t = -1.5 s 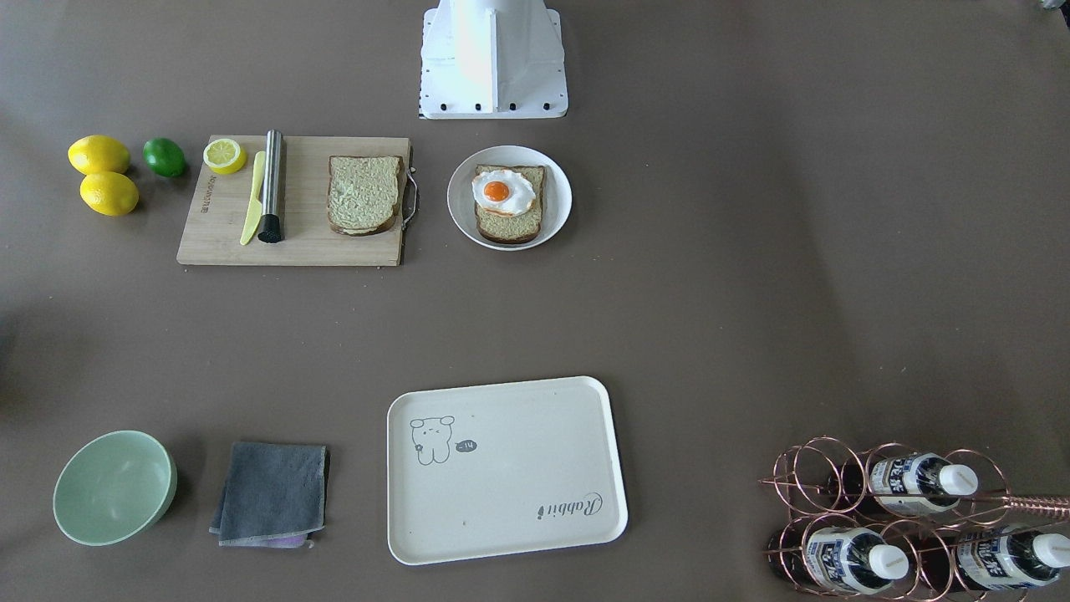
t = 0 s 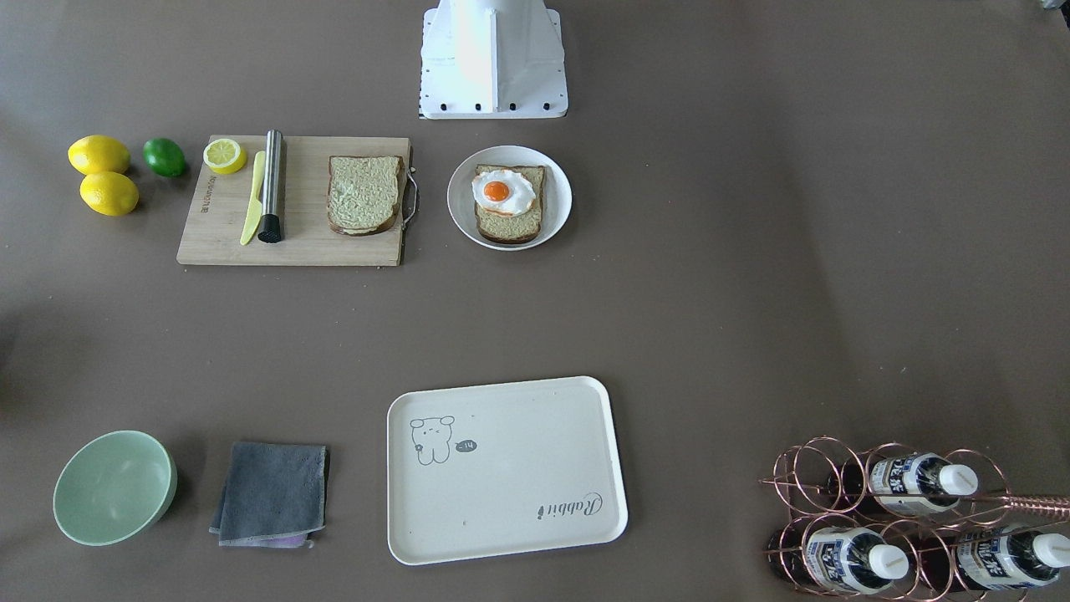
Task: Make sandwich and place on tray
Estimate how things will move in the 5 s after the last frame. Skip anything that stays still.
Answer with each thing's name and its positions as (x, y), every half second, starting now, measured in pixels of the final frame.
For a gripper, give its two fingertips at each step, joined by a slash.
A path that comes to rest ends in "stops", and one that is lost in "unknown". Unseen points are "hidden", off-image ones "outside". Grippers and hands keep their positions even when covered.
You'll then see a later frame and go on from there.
robot's left gripper: outside outside outside/(1054, 244) (950, 267)/(886, 253) (762, 250)/(703, 241) (655, 232)/(598, 223) (639, 228)/(583, 219) (638, 228)/(582, 219) stops
robot's right gripper: outside outside outside (72, 240)/(0, 255) (236, 203)/(177, 213) (324, 177)/(269, 187) (350, 167)/(297, 175) (342, 162)/(295, 171) (352, 171)/(316, 177) (353, 170)/(323, 176) (347, 169)/(340, 170)

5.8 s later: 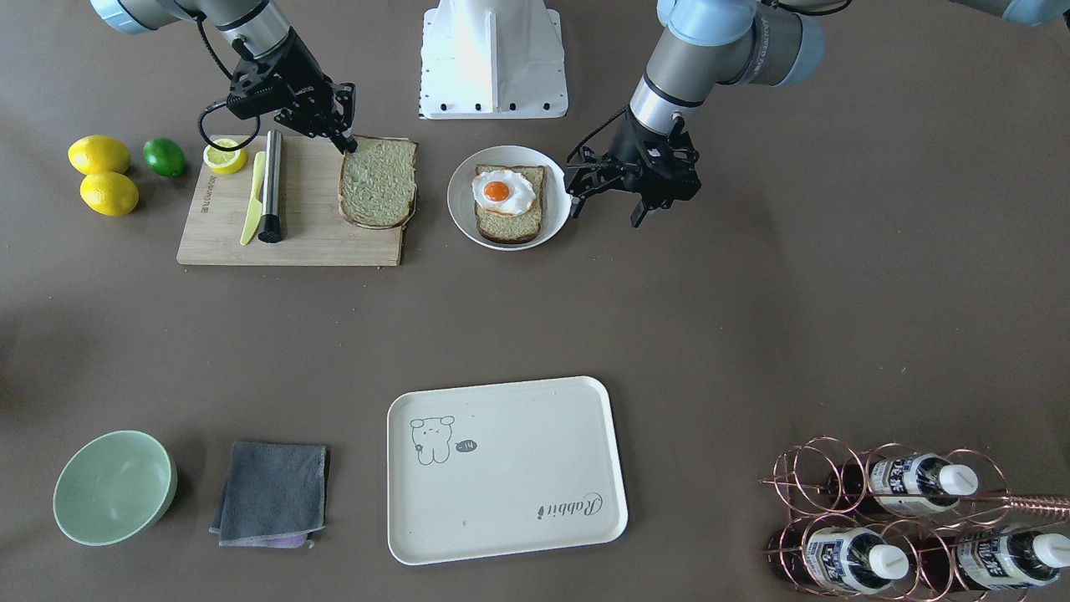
plain bread slice: (378, 182) (464, 171) (492, 175) (503, 182) (513, 189) stops
robot's left gripper: (632, 225)/(576, 216) (648, 229)/(592, 217) (657, 230)/(601, 219) (658, 230)/(602, 219) (657, 230)/(602, 219) (656, 231)/(600, 219) (654, 232)/(598, 220) (645, 225)/(590, 215) (620, 205)/(568, 196) (602, 208)/(557, 199) (579, 204)/(556, 200)
robot's right gripper: (373, 145)/(369, 146) (448, 136)/(445, 137) (476, 142)/(473, 143) (486, 149)/(483, 150) (489, 157)/(486, 158) (494, 162)/(471, 168) (475, 189)/(420, 201) (335, 257)/(268, 266) (113, 279)/(30, 298) outside outside

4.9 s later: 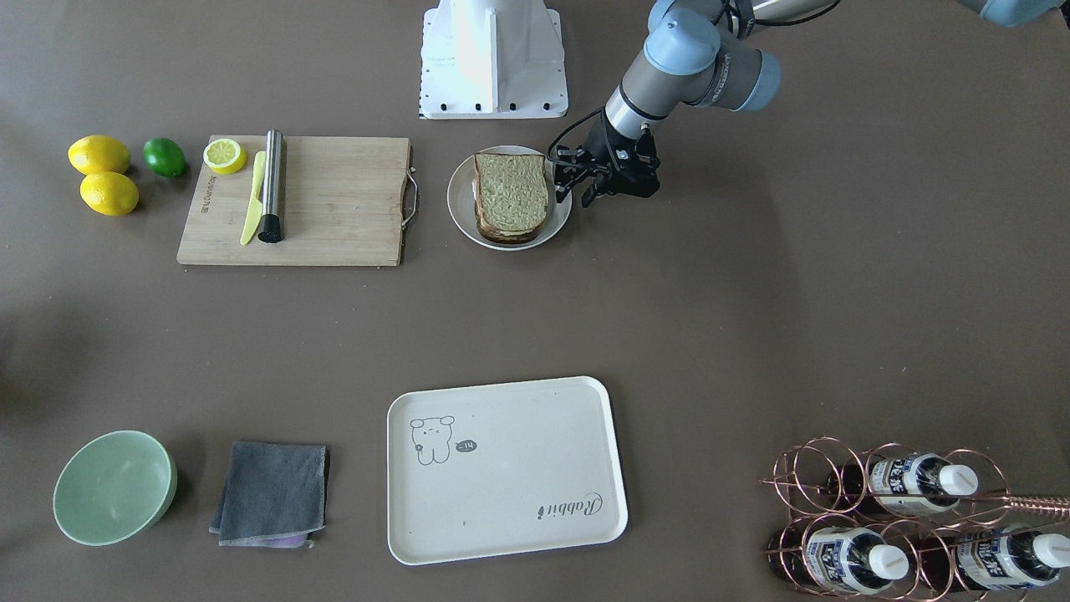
plain bread slice: (512, 192) (512, 194) (512, 195) (512, 229) (512, 289) (512, 348) (507, 401) (499, 449) stops
white round plate: (508, 197) (508, 199) (508, 200) (509, 234) (511, 293) (512, 352) (509, 404) (502, 452) (497, 464) (493, 461) (488, 458)
dark-crusted bread slice: (508, 202) (508, 204) (508, 205) (509, 239) (510, 299) (511, 358) (508, 410) (500, 456) (497, 468) stops
fried egg: (503, 191) (503, 192) (503, 193) hidden hidden hidden hidden hidden hidden hidden (481, 451)
robot's left gripper: (581, 206)/(558, 201) (576, 204)/(556, 200) (566, 203)/(564, 203) (569, 212)/(568, 212) (579, 244)/(577, 243) (584, 322)/(583, 322) (588, 410)/(586, 410) (581, 449)/(579, 449) (561, 439)/(559, 439) (564, 436)/(549, 437) (603, 422)/(540, 423)

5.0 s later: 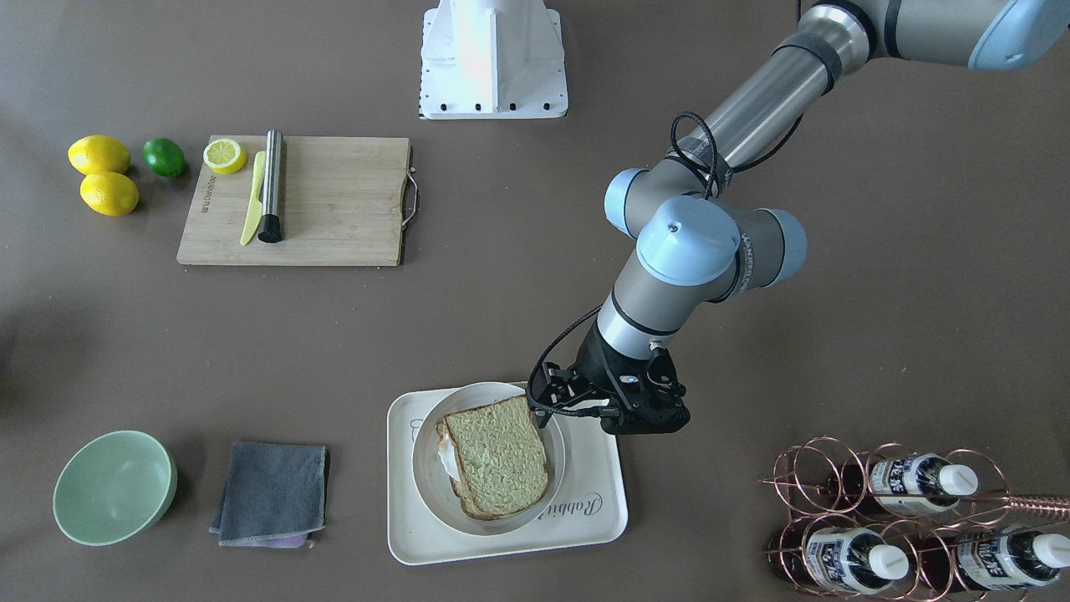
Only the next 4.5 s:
robot's left gripper: (604, 421)/(541, 422) (696, 374)/(633, 369) (885, 284)/(822, 267) outside/(1011, 247) outside outside outside outside stops

